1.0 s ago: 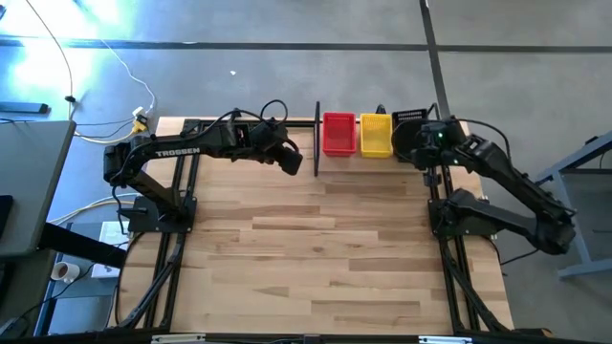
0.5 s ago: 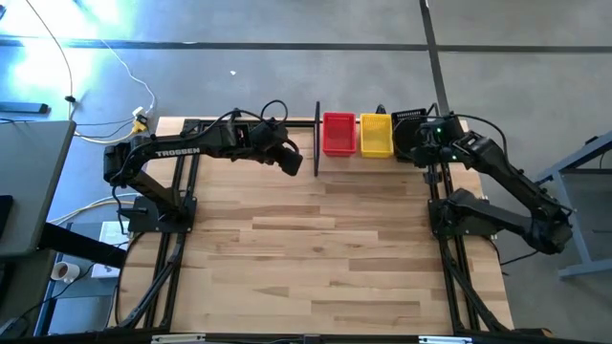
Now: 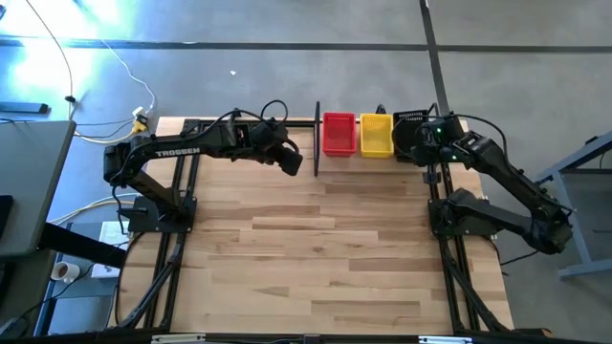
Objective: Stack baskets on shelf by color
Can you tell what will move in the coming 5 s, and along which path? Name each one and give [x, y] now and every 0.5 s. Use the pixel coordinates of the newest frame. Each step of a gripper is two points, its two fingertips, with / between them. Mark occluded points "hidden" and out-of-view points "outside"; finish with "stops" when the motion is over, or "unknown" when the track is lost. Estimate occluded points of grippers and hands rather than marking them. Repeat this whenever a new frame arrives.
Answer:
robot's left gripper: [287, 153]/[294, 157] [287, 153]/[294, 157] [287, 153]/[294, 157] [288, 158]/[294, 162] [275, 166]/[279, 173] [258, 191]/[258, 198] [245, 198]/[243, 207] [246, 207]/[245, 216] [247, 210]/[246, 218] [247, 197]/[248, 205] [247, 197]/[248, 205]
robot's right gripper: [413, 154]/[413, 154] [414, 155]/[413, 152] [417, 152]/[418, 146] [394, 146]/[396, 141] [378, 142]/[380, 138] [376, 140]/[377, 136] [376, 144]/[376, 140] [405, 138]/[405, 134] [407, 154]/[410, 150] [387, 173]/[389, 169] [384, 179]/[386, 175]

